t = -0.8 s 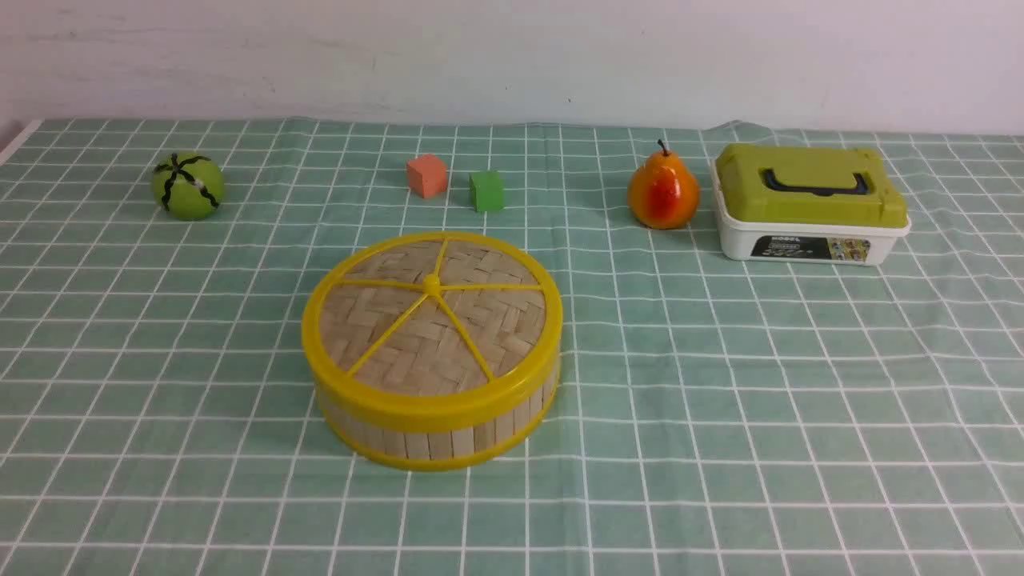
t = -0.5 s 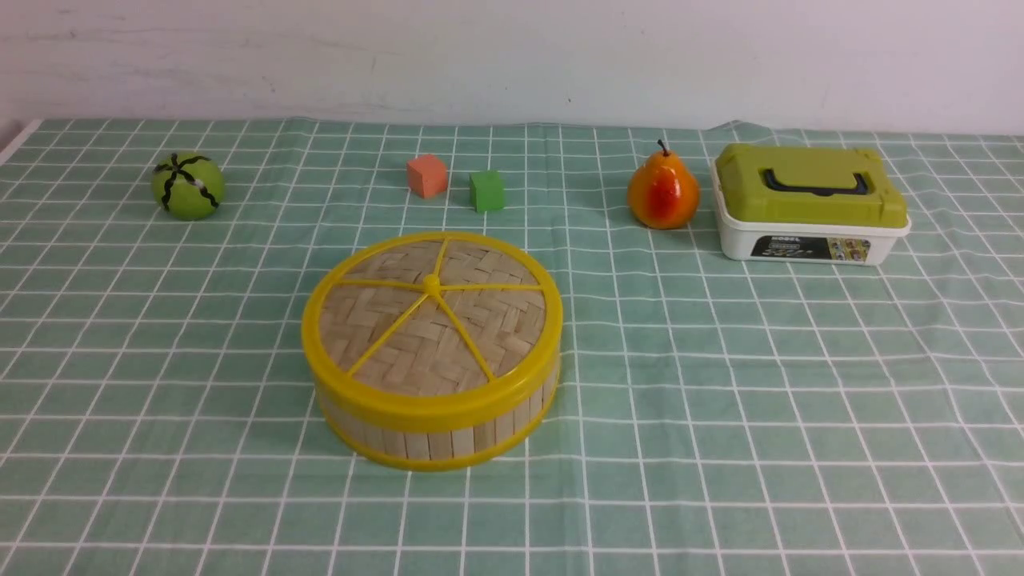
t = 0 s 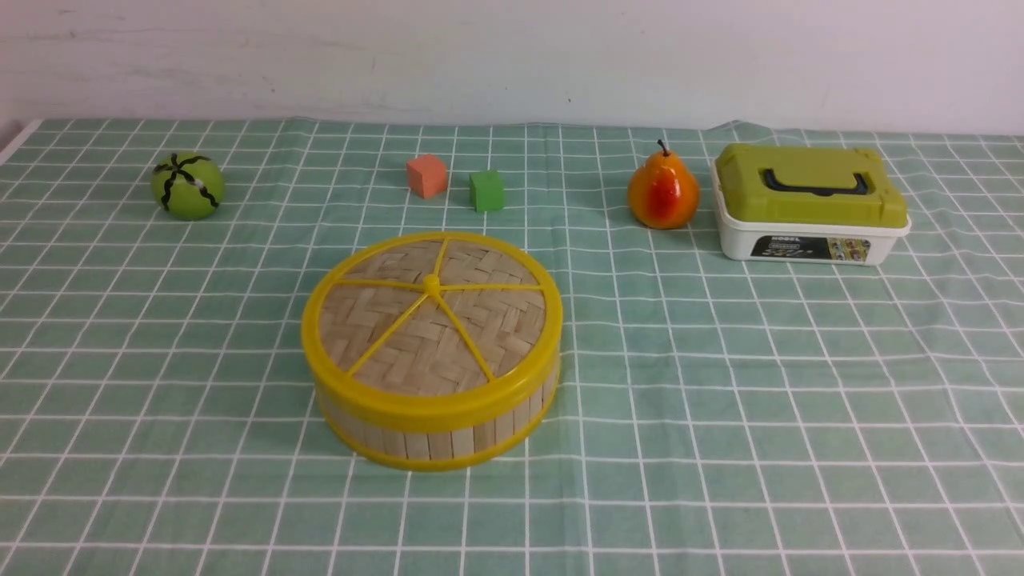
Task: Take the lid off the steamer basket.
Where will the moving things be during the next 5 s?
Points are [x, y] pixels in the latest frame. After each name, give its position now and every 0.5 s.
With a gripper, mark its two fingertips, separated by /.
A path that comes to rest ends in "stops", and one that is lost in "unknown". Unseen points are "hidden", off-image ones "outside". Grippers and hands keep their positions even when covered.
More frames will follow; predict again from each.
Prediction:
yellow-rimmed woven steamer lid: [432, 323] [432, 323] [432, 323] [432, 323] [432, 323] [432, 323] [432, 323] [432, 323] [432, 323] [405, 283] [361, 215]
robot's left gripper: outside outside outside outside outside [180, 328]/[180, 328] [362, 256]/[362, 256] [416, 244]/[442, 243] [408, 279]/[447, 279] [424, 280]/[439, 280] [402, 214]/[417, 214]

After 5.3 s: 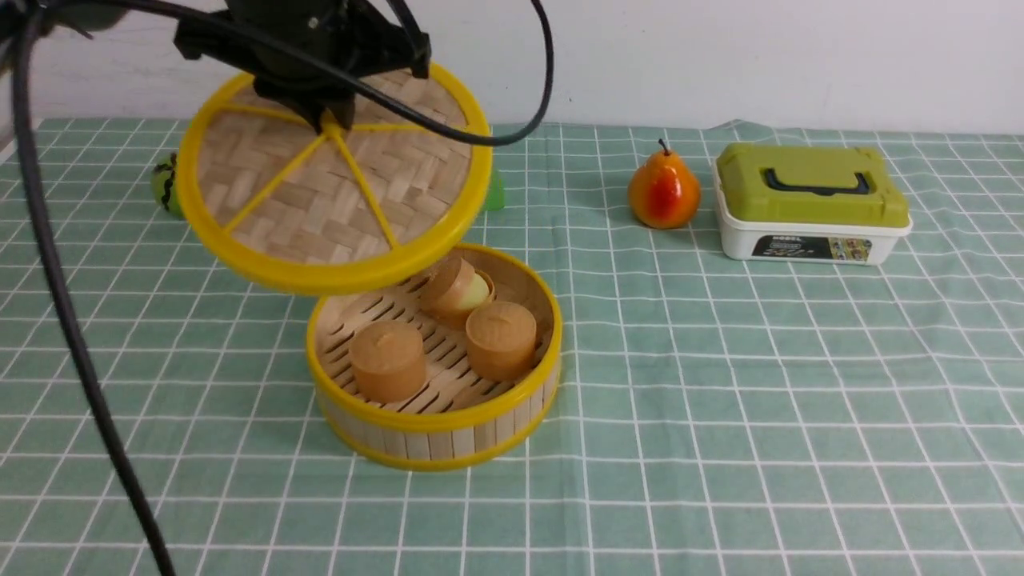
yellow-rimmed woven steamer lid: [334, 174] [112, 358] [106, 451] [171, 454] stops
robot's left gripper: [326, 114]/[343, 115] [50, 292]/[73, 292] [106, 410]/[124, 407] [144, 407]/[189, 394] [49, 333]/[77, 328] [115, 457]/[115, 457] [149, 535]/[149, 535] [92, 508]/[92, 508] outside outside outside

